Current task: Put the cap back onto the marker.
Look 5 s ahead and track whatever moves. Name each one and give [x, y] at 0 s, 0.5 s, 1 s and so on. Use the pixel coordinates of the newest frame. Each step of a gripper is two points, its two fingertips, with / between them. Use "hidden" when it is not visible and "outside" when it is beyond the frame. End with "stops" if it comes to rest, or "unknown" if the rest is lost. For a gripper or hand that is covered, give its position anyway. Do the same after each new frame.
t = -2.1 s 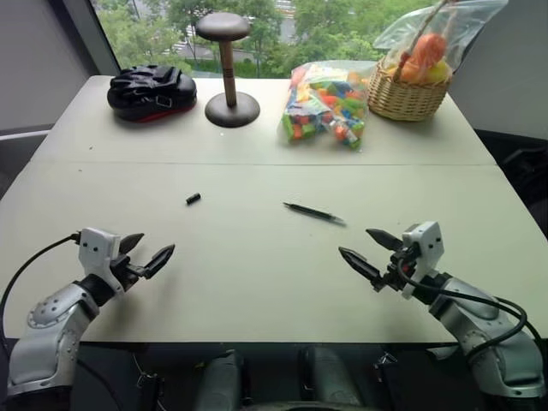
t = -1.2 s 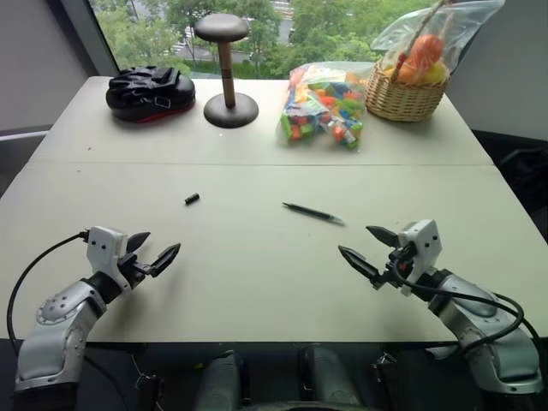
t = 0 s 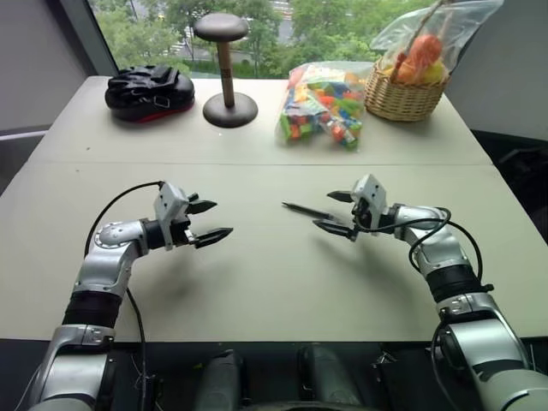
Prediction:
black marker pen: [313, 213] [313, 213] [312, 213] [310, 213] [318, 213] [313, 228] [313, 228] [317, 225] [325, 222] [323, 212] [320, 211]
small black marker cap: [193, 199] [193, 199] [193, 199] [193, 199] [193, 199] [193, 199] [193, 199] [193, 199] [208, 199] [254, 202] [269, 203]
left gripper: [218, 204]/[233, 229] [214, 213]/[231, 237] [216, 214]/[235, 237] [218, 216]/[236, 238] [201, 206]/[222, 228] [171, 184]/[193, 206] [187, 187]/[205, 204] [194, 193]/[199, 199] [209, 195]/[214, 200] [256, 198]/[260, 204] [271, 199]/[274, 205]
right gripper: [326, 194]/[313, 221] [312, 193]/[301, 219] [302, 197]/[294, 215] [294, 203]/[290, 210] [299, 203]/[297, 209] [294, 218]/[292, 225] [294, 218]/[291, 225] [298, 216]/[295, 223] [306, 212]/[303, 219] [305, 203]/[302, 209] [301, 203]/[299, 209]

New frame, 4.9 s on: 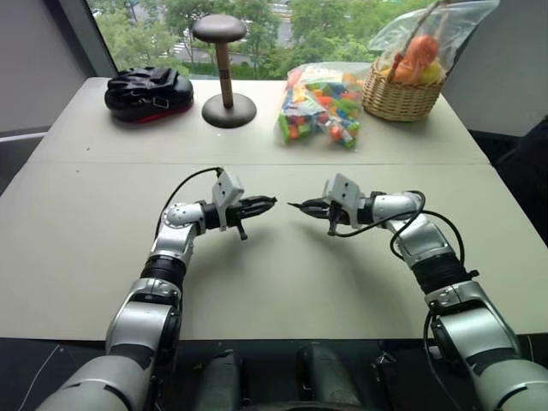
black marker pen: [321, 212] [317, 210] [314, 211] [313, 212] [314, 214] [313, 214] [313, 214] [313, 217] stops
small black marker cap: [269, 202] [270, 206] [271, 208] [272, 207] [271, 206] [271, 206] [269, 207] [270, 209] [271, 210] [271, 212] [274, 216]
left gripper: [271, 198]/[274, 204] [273, 203]/[275, 208] [274, 205]/[277, 211] [274, 204]/[277, 210] [273, 203]/[276, 208] [273, 203]/[276, 209] [271, 205]/[274, 210] [273, 205]/[275, 211] [273, 207]/[275, 213] [273, 209]/[276, 215] [274, 213]/[276, 219]
right gripper: [302, 203]/[300, 209] [298, 202]/[295, 208] [296, 203]/[294, 209] [295, 204]/[292, 210] [296, 205]/[294, 212] [295, 205]/[293, 212] [295, 205]/[293, 212] [295, 209]/[292, 215] [294, 209]/[292, 216] [294, 209]/[291, 216] [291, 213]/[290, 219]

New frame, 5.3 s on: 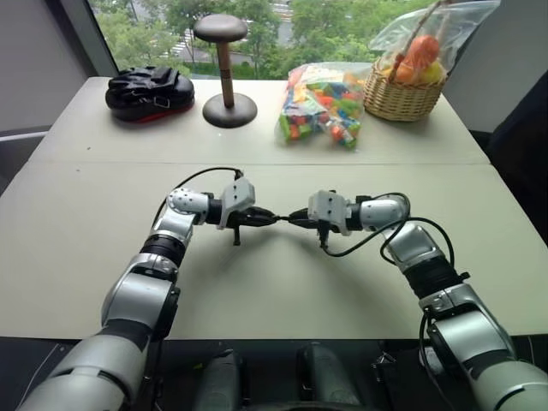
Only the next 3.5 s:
black marker pen: [310, 220] [313, 213] [314, 215] [314, 216] [316, 212] [337, 206] [365, 211] [378, 220]
small black marker cap: [275, 218] [279, 211] [283, 214] [284, 215] [288, 210] [312, 198] [350, 190] [367, 195]
left gripper: [275, 215]/[276, 221] [279, 208]/[280, 214] [282, 211]/[282, 217] [283, 212]/[283, 218] [292, 202]/[292, 217] [283, 178]/[289, 212] [236, 178]/[259, 195] [212, 178]/[241, 187]
right gripper: [289, 215]/[289, 221] [291, 208]/[291, 214] [293, 211]/[293, 217] [293, 213]/[293, 219] [298, 208]/[297, 214] [323, 200]/[322, 205] [360, 200]/[355, 204] [372, 206]/[365, 208]

